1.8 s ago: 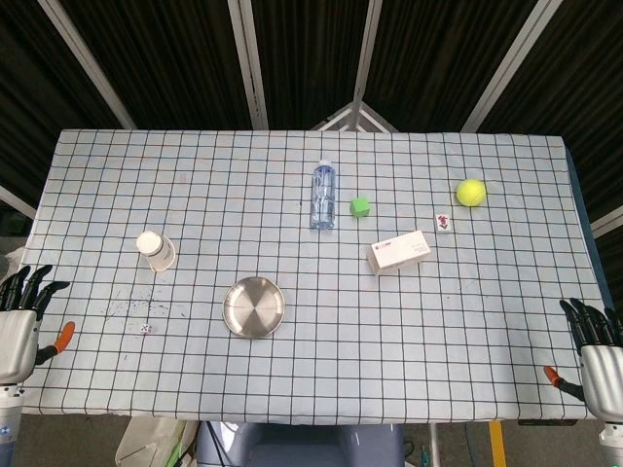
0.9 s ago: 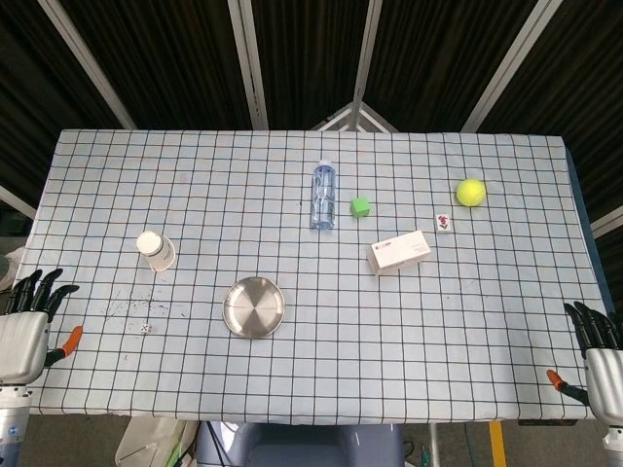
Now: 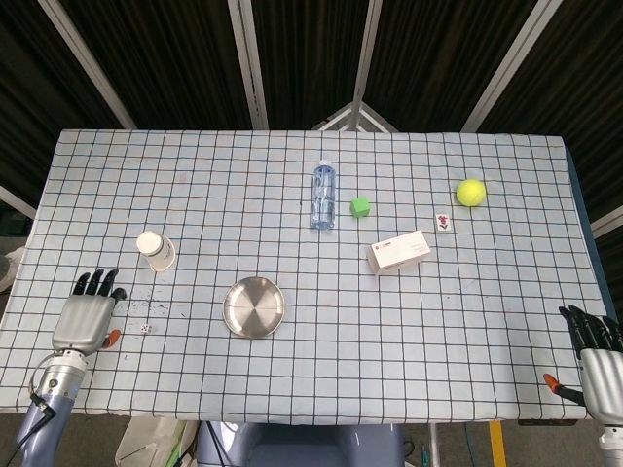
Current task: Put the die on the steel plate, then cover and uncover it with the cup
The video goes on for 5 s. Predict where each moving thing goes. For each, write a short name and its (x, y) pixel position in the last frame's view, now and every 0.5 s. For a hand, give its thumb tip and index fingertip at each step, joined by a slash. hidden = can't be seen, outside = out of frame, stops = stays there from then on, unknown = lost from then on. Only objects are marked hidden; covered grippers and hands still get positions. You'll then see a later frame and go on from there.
small white die: (146, 329) (146, 329) (146, 329) (146, 329) (146, 329) (146, 329) (164, 322) (215, 312) hidden (262, 323) (262, 323)
left robot hand: (118, 332)/(125, 297) (134, 332)/(139, 306) (141, 337)/(146, 314) (142, 337)/(147, 318) (144, 336)/(148, 322) (145, 334)/(148, 324) (163, 327)/(167, 316) (213, 316)/(218, 306) (248, 313)/(252, 301) (248, 322)/(264, 284) (232, 314)/(252, 259)

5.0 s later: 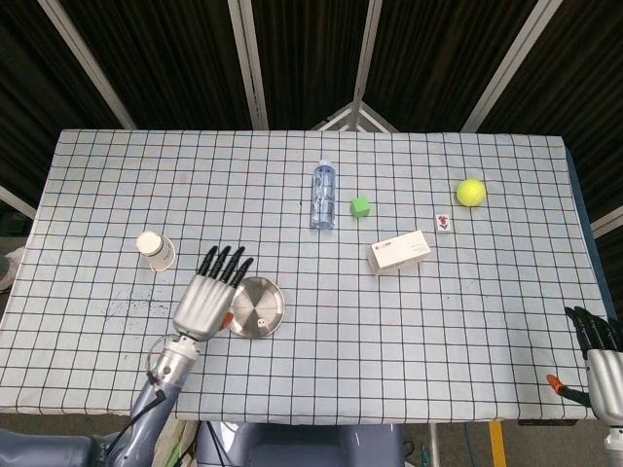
left robot hand: (232, 314)/(252, 259) (169, 287)/(176, 225) (154, 278)/(161, 219) (144, 271)/(151, 216) (141, 265)/(149, 219) (147, 258)/(154, 221) (155, 255)/(163, 223) (160, 258)/(169, 227) (159, 258)/(168, 228) (156, 258)/(165, 229) (158, 259)/(165, 232)
right robot hand: (548, 376)/(566, 308) (545, 377)/(561, 309) (544, 377)/(558, 310) (542, 377)/(555, 311) (540, 378)/(552, 312) stops

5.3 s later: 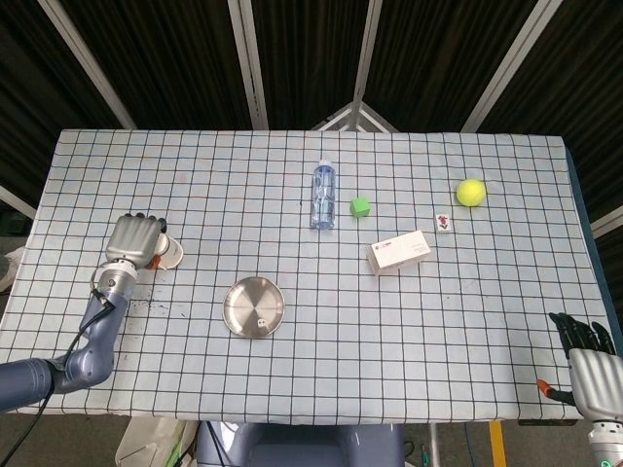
white paper cup: (165, 250) (190, 277) (226, 297) (244, 304) (254, 306) (257, 309) (256, 307) (259, 310) (263, 313) (260, 313) (250, 295)
left robot hand: (159, 257)/(165, 231) (181, 284)/(192, 256) (215, 303)/(231, 275) (235, 312)/(255, 279) (246, 315)/(266, 281) (245, 320)/(271, 285) (246, 319)/(272, 284) (251, 322)/(274, 291) (260, 326)/(276, 300) (256, 324)/(272, 298) (243, 307)/(264, 276)
right robot hand: (539, 380)/(550, 314) (540, 380)/(553, 313) (545, 379)/(561, 312) (548, 378)/(566, 311) stops

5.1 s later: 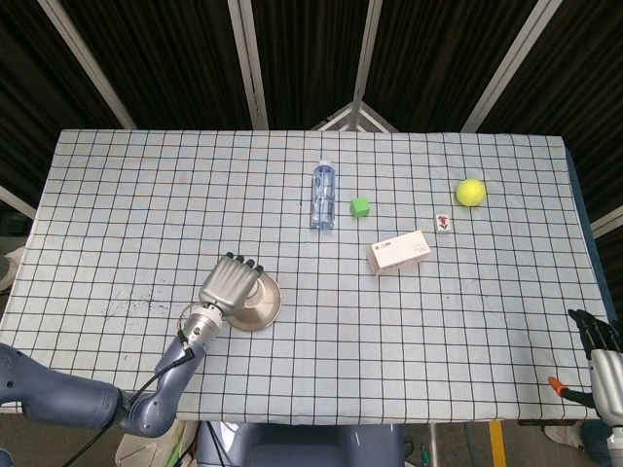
white paper cup: (248, 291) (265, 301) (263, 310) (260, 296) (274, 294) (269, 305) (262, 304) (269, 292) (271, 298) (251, 306) (278, 293)
round steel plate: (251, 301) (261, 307) (261, 309) (260, 302) (268, 302) (267, 308) (262, 309) (262, 305) (266, 305) (256, 307) (256, 307)
left robot hand: (239, 304)/(262, 270) (260, 311)/(275, 287) (257, 321)/(272, 297) (255, 306)/(271, 280) (267, 307)/(288, 278) (262, 317)/(280, 291) (257, 314)/(272, 292) (265, 302)/(280, 281) (267, 307)/(281, 286) (244, 313)/(259, 291) (272, 301)/(287, 280)

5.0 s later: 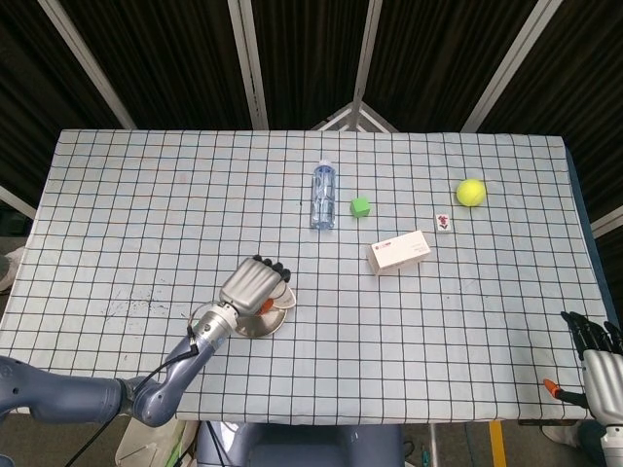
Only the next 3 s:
white paper cup: (278, 293) (252, 264) (199, 232) (172, 241) (176, 251) (183, 252) (182, 254)
left robot hand: (272, 301)/(287, 280) (244, 273)/(257, 252) (192, 241)/(201, 217) (168, 248)/(175, 225) (172, 258)/(179, 236) (180, 260)/(188, 236) (179, 273)/(193, 219)

